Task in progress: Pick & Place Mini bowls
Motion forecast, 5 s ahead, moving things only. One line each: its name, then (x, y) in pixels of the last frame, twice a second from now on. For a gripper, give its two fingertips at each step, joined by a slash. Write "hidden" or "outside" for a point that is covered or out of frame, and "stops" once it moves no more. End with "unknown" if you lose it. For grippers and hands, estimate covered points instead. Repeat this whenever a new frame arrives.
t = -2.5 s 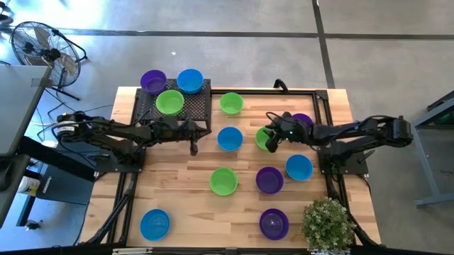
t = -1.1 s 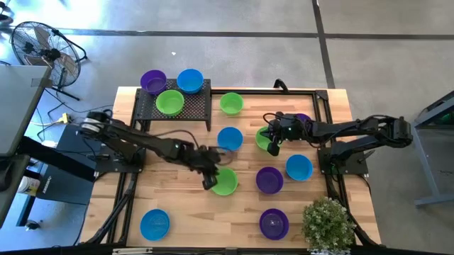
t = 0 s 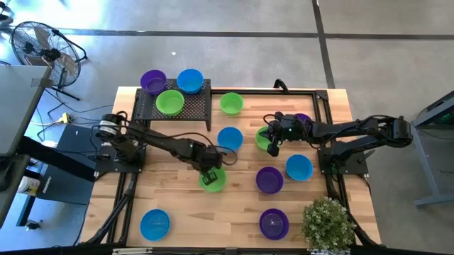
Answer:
green mini bowl: (213, 178) (195, 167) (182, 157) (181, 153) (180, 157) (180, 157) (180, 157) (180, 157) (181, 154) (182, 150) (176, 128)
robot's left gripper: (208, 166)/(208, 166) (186, 157)/(186, 157) (173, 148)/(173, 148) (171, 147)/(173, 148) (180, 146)/(182, 149) (189, 161)/(189, 163) (183, 162)/(187, 171) (182, 162)/(186, 169) (185, 169)/(185, 171) (190, 162)/(190, 162) (185, 124)/(185, 124)

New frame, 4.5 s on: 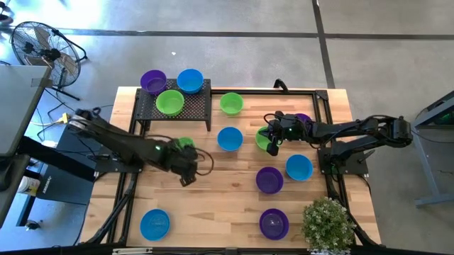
green mini bowl: (182, 150) (176, 128) (171, 106) (169, 102) stops
robot's left gripper: (190, 162)/(190, 162) (185, 124)/(185, 124) (176, 105)/(176, 105) (176, 108)/(176, 108) (177, 109)/(178, 109) (176, 108)/(177, 111) (172, 105)/(176, 112) (173, 104)/(176, 110) (175, 108)/(175, 108) (176, 110)/(177, 111) (177, 105)/(177, 105)

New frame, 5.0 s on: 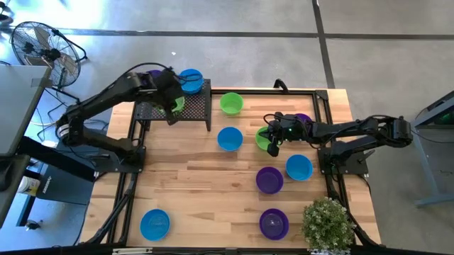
blue mini bowl: (230, 139) (230, 139) (230, 139) (230, 139) (230, 139) (230, 139) (228, 139) (220, 129) (208, 108) (196, 86) (190, 74)
robot's left gripper: (177, 105)/(177, 105) (196, 117)/(196, 117) (204, 137)/(204, 137) (219, 138)/(219, 138) (228, 146)/(228, 152) (226, 147)/(226, 153) (225, 147)/(225, 152) (227, 151)/(227, 151) (227, 148)/(227, 148) (207, 105)/(207, 105) (195, 80)/(195, 80)

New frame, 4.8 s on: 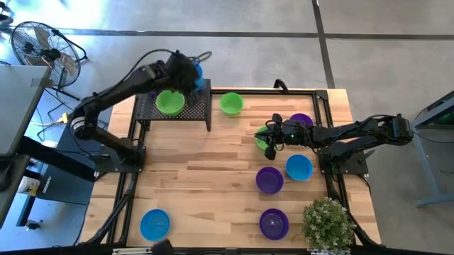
robot's left gripper: (198, 85)/(198, 85) (197, 81)/(197, 81) (198, 84)/(198, 84) (196, 85)/(197, 87) (194, 84)/(197, 88) (193, 82)/(195, 86) (193, 78)/(193, 79) (201, 99)/(201, 99) (206, 120)/(206, 120) (199, 129)/(199, 129) (199, 131)/(199, 131)
robot's right gripper: (255, 135)/(255, 135) (255, 135)/(255, 135) (255, 135)/(255, 135) (255, 135)/(255, 135) (255, 135)/(255, 135) (255, 135)/(255, 135) (255, 135)/(255, 135) (254, 132)/(254, 132) (255, 129)/(255, 129) (263, 145)/(264, 142) (276, 192)/(276, 185)

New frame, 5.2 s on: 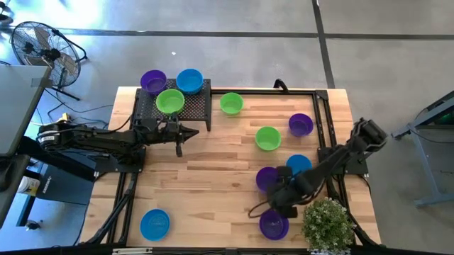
purple mini bowl: (270, 180) (270, 180) (257, 171) (233, 167) (220, 165) stops
robot's left gripper: (199, 132)/(199, 132) (199, 132)/(199, 132) (199, 132)/(199, 132) (199, 132)/(199, 132) (199, 132)/(199, 132) (199, 133)/(199, 133) (199, 132)/(199, 132) (203, 136)/(203, 136) (205, 149)/(205, 149) (208, 166)/(207, 171) (212, 169)/(210, 175)
robot's right gripper: (279, 196)/(278, 189) (276, 194)/(274, 188) (265, 186)/(265, 186) (235, 176)/(234, 176) (227, 176)/(226, 175) (226, 173)/(225, 170) (231, 161)/(231, 161) (252, 143)/(252, 143) (258, 140)/(258, 140) stops

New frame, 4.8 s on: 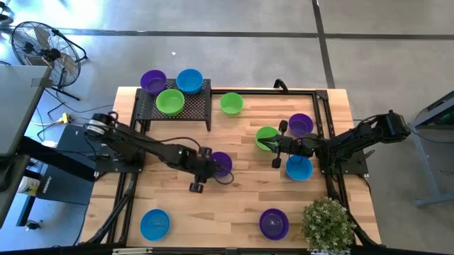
purple mini bowl: (219, 164) (219, 161) (207, 152) (197, 134) (187, 115) (167, 86) (150, 75) (150, 79) stops
robot's left gripper: (212, 169)/(210, 176) (212, 168)/(211, 173) (207, 165)/(207, 166) (199, 149)/(199, 150) (191, 128)/(191, 129) (174, 95)/(174, 95) (161, 80)/(161, 80) (160, 81)/(160, 81) (160, 84)/(160, 84) stops

